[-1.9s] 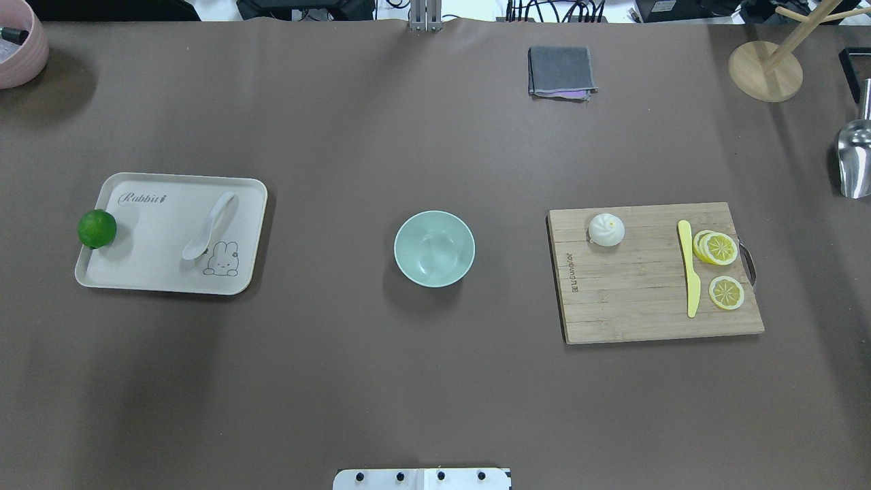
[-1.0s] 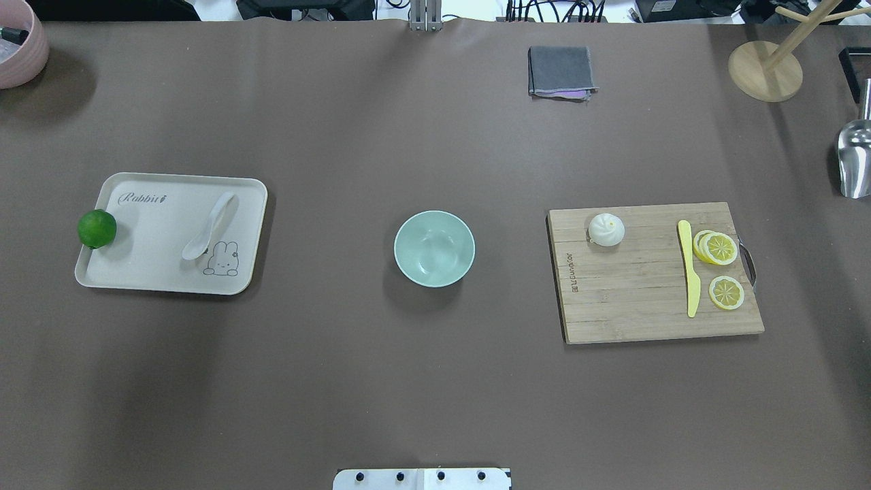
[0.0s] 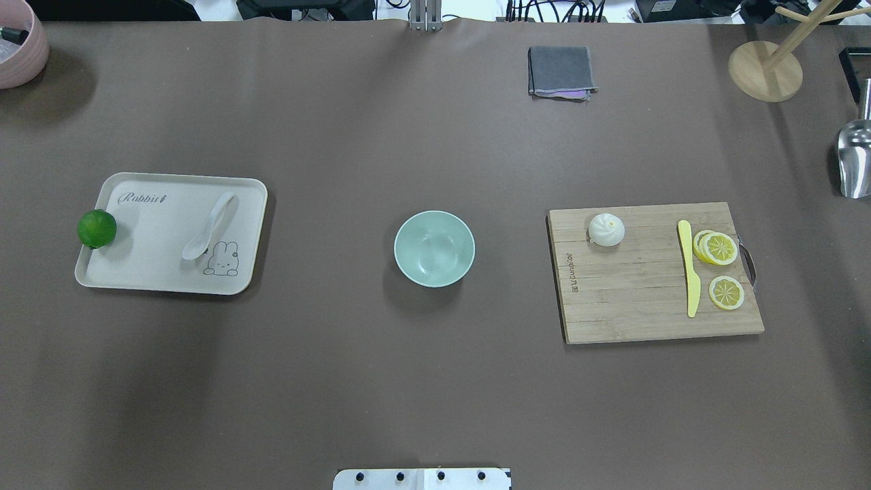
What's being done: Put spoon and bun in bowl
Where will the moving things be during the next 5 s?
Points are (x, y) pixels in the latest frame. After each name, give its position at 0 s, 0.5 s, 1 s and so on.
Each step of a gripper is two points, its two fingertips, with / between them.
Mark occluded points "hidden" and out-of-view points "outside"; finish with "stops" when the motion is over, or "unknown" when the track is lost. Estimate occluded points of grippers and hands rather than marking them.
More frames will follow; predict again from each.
white ceramic spoon: (208, 229) (208, 229) (208, 229) (208, 229) (208, 229) (208, 229) (208, 229) (209, 228) (218, 223) (227, 217) (237, 211)
robot's left gripper: outside outside outside outside (72, 179)/(111, 190) (161, 189)/(194, 201) (187, 209)/(217, 222) (194, 219)/(220, 231) (210, 220)/(225, 227) (222, 220)/(225, 221) (280, 207)/(284, 208)
robot's right gripper: outside outside outside (783, 218)/(826, 209) (680, 219)/(721, 213) (624, 237)/(665, 229) (609, 240)/(650, 231) (608, 239)/(650, 230) (610, 237)/(652, 228) (610, 237)/(652, 228) (604, 241)/(645, 230)

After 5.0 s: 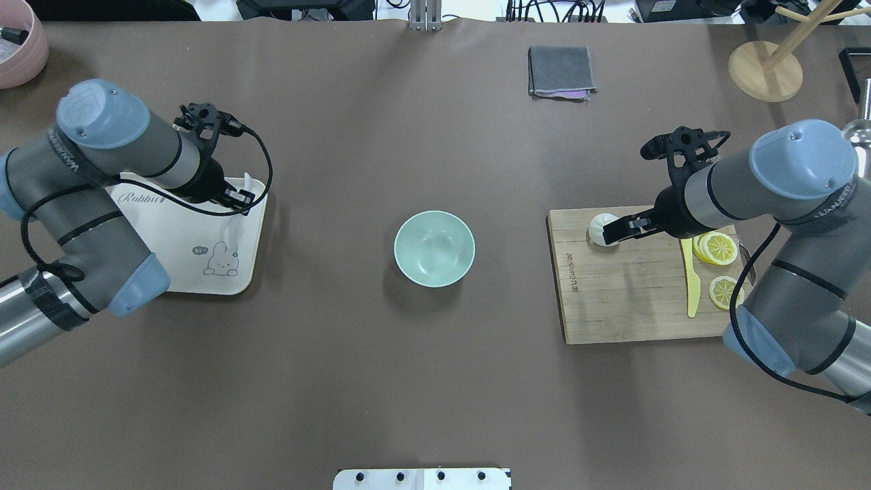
white ceramic spoon: (237, 211) (327, 228) (395, 239) (420, 236) (435, 234) stops
white steamed bun: (606, 230) (606, 230) (606, 230) (606, 230) (606, 230) (604, 230) (586, 212) (505, 223) (440, 256) (429, 265) (431, 265)
robot's left gripper: (280, 207)/(284, 208) (374, 229)/(377, 229) (419, 238)/(423, 238) (429, 236)/(438, 236) (406, 224)/(453, 226) (398, 213)/(447, 214) (351, 203)/(400, 203) (233, 174)/(279, 180) (188, 156)/(232, 164) (184, 156)/(228, 164) (153, 151)/(198, 160)
robot's right gripper: (604, 241)/(645, 230) (601, 240)/(636, 231) (603, 237)/(634, 228) (599, 231)/(631, 222) (602, 230)/(625, 224) (609, 231)/(611, 230) (595, 215)/(596, 214) (510, 222)/(511, 222) (445, 256)/(446, 256) (427, 258)/(456, 260) (486, 227)/(539, 228)

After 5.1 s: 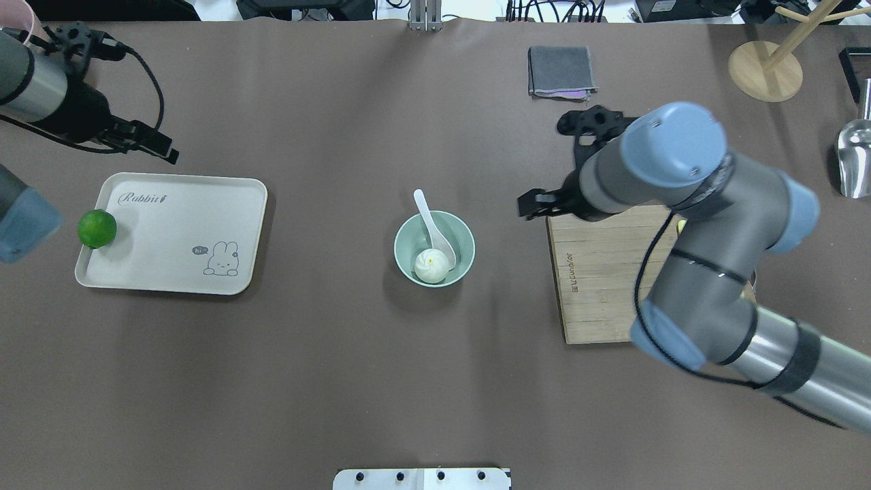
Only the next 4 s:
robot's left gripper: (130, 148)/(175, 159) outside/(39, 173) outside outside outside outside stops
robot's right gripper: (528, 215)/(580, 214) (696, 206)/(745, 196) (825, 233)/outside outside outside outside stops

